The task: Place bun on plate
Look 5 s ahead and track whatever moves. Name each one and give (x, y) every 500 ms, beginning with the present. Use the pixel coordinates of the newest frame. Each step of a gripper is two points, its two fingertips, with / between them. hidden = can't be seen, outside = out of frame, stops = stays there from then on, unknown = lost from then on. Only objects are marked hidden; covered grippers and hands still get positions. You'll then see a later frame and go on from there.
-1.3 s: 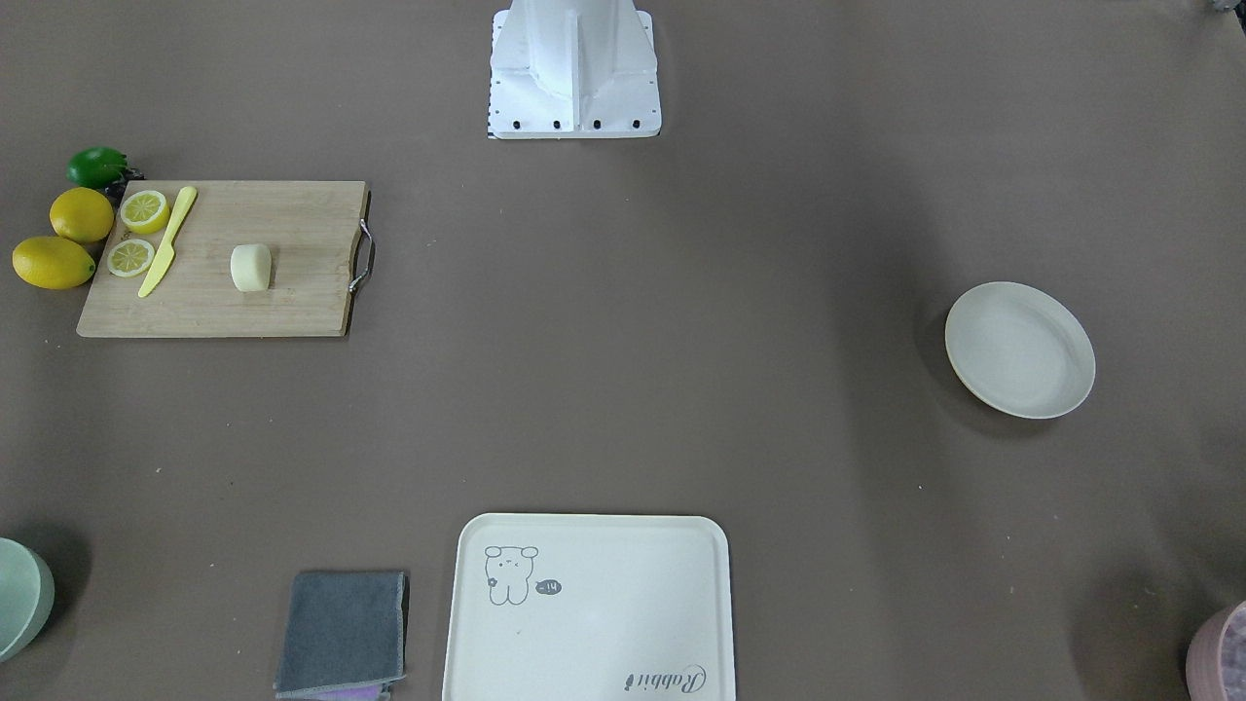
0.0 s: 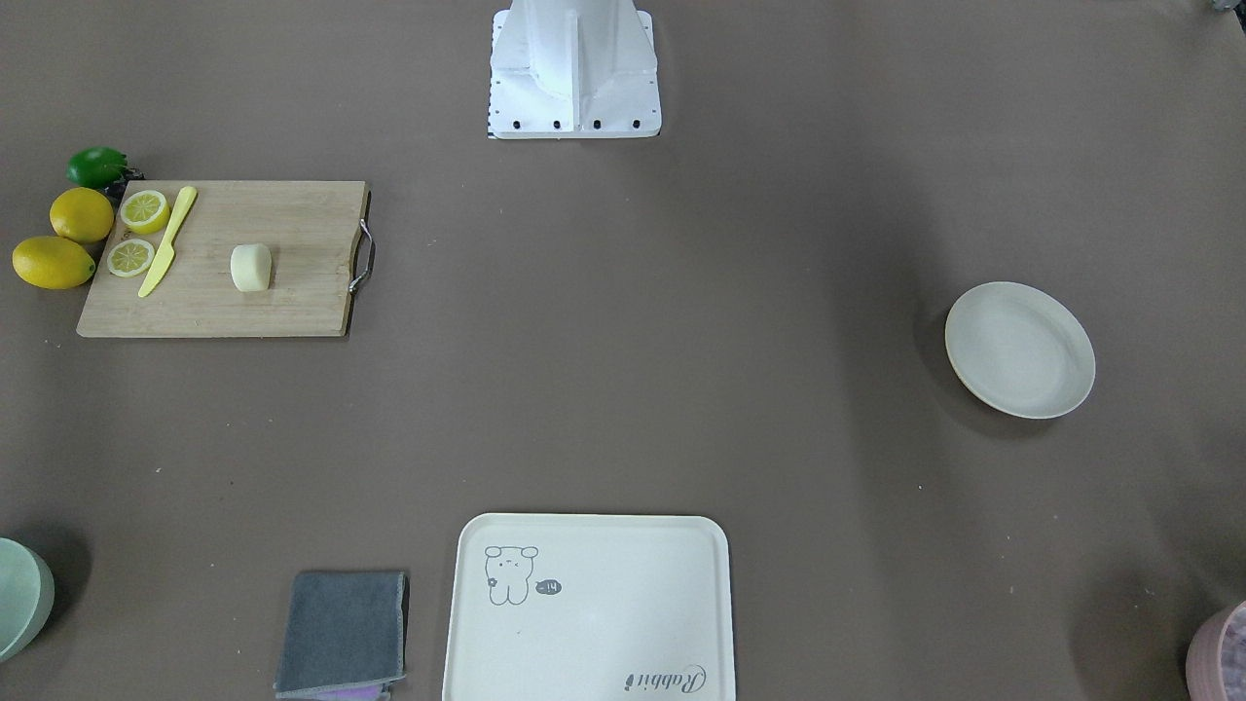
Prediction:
round white plate: (1020, 349) (1020, 349) (1020, 349) (1020, 349) (1020, 349) (1020, 349) (1003, 364) (985, 379) (921, 375) (808, 348) (714, 324)
robot's left gripper: outside outside outside/(1231, 368) (1193, 396)/(1125, 372) (1136, 393)/(1075, 367) (1104, 387)/(1054, 365) (1078, 384)/(1054, 373) (1073, 394)/(1069, 391) (1023, 406)/(1020, 405) (839, 354)/(836, 353) (688, 312)/(686, 311)

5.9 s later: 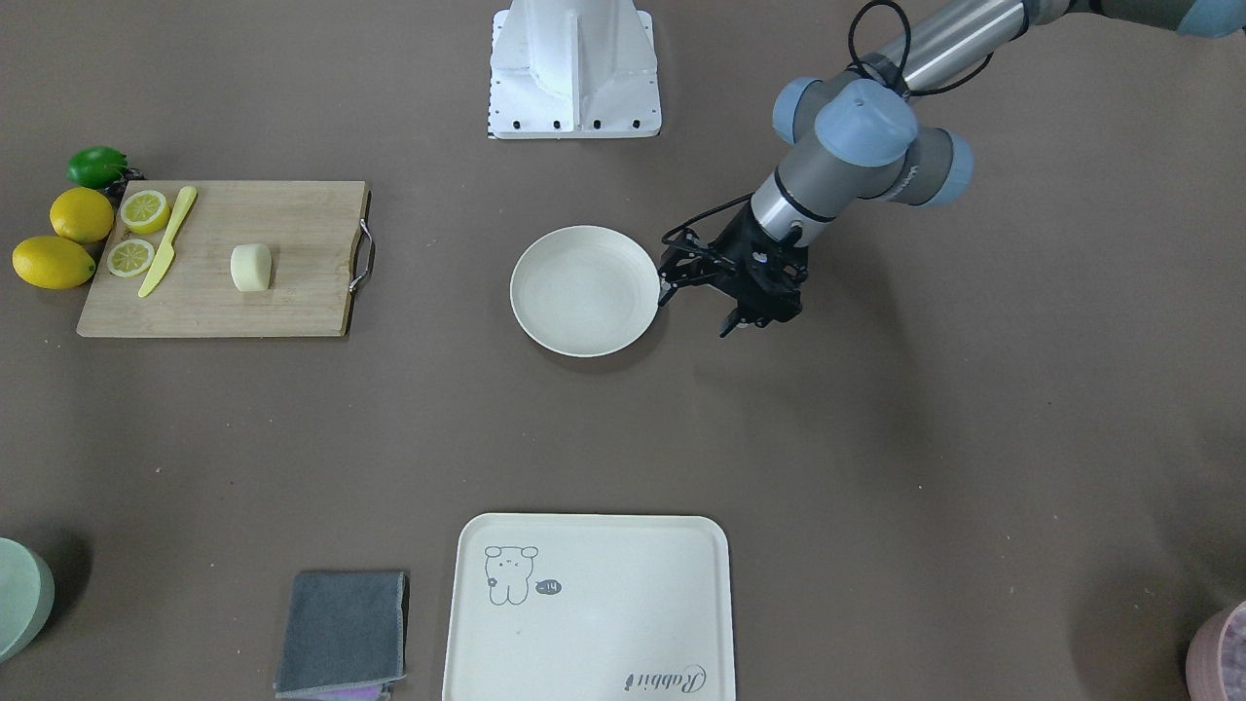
pale steamed bun: (249, 267) (249, 267) (249, 267) (249, 268) (248, 269) (247, 271) (294, 281) (398, 280) (510, 277) (583, 278) (585, 287)
robot's left gripper: (710, 330)/(661, 305) (924, 359)/(860, 327) (1104, 409)/(1032, 377) (1155, 423)/(1077, 394) (1169, 435)/(1087, 410) (1173, 440)/(1091, 416) (1175, 438)/(1093, 414) (1169, 438)/(1088, 415) (1171, 446)/(1092, 426) stops
robot's right gripper: outside (65, 341)/outside (231, 298)/(154, 319) (267, 273)/(195, 290) (278, 260)/(210, 276) (263, 268)/(234, 275) (297, 277)/(287, 281) (401, 287)/(394, 291) (527, 269)/(521, 274) (599, 273)/(594, 277) (610, 254)/(581, 281)

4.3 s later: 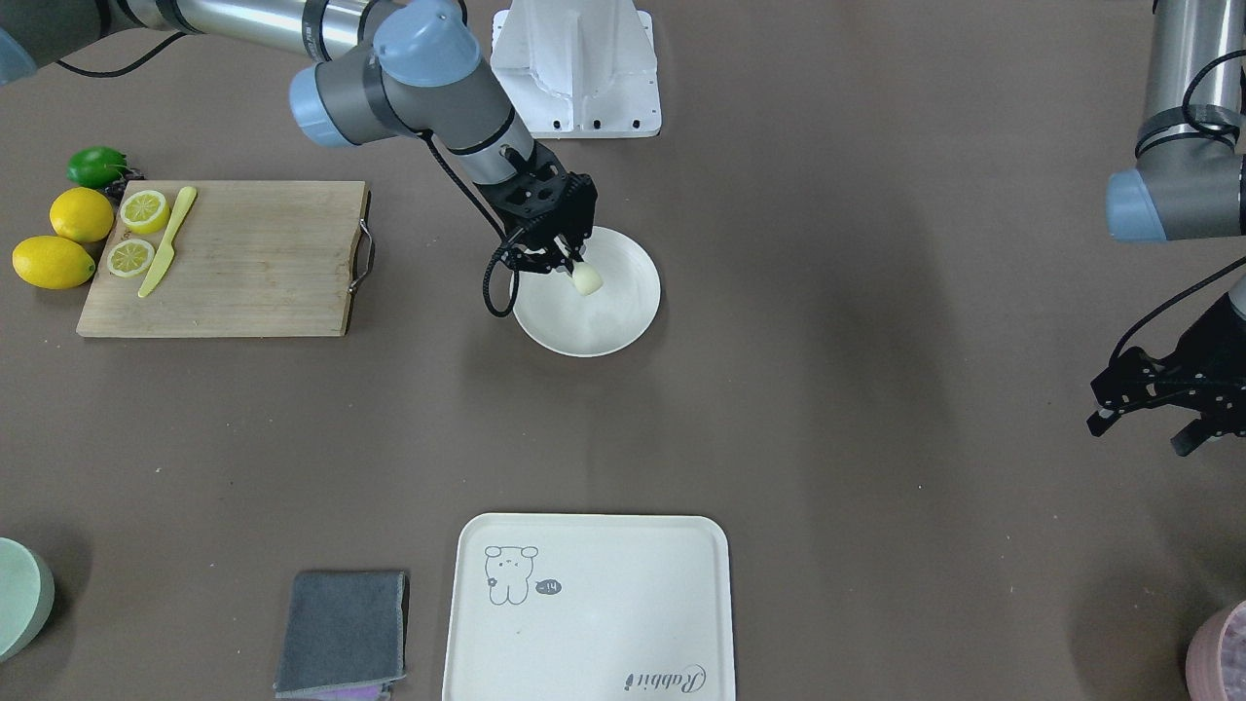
pale steamed bun: (582, 275) (584, 283) (586, 292) (588, 301) stops
robot's left gripper: (1173, 447)/(1095, 429) (1175, 447)/(1098, 430) (1176, 449)/(1099, 432) (1179, 453)/(1101, 436) outside/(1195, 445) outside outside outside outside outside outside
robot's right gripper: (580, 271)/(575, 276) (607, 265)/(592, 279) (619, 233)/(569, 278) (616, 242)/(562, 287) (525, 311)/(458, 355) (335, 381)/(248, 416) (77, 422)/outside outside outside outside outside

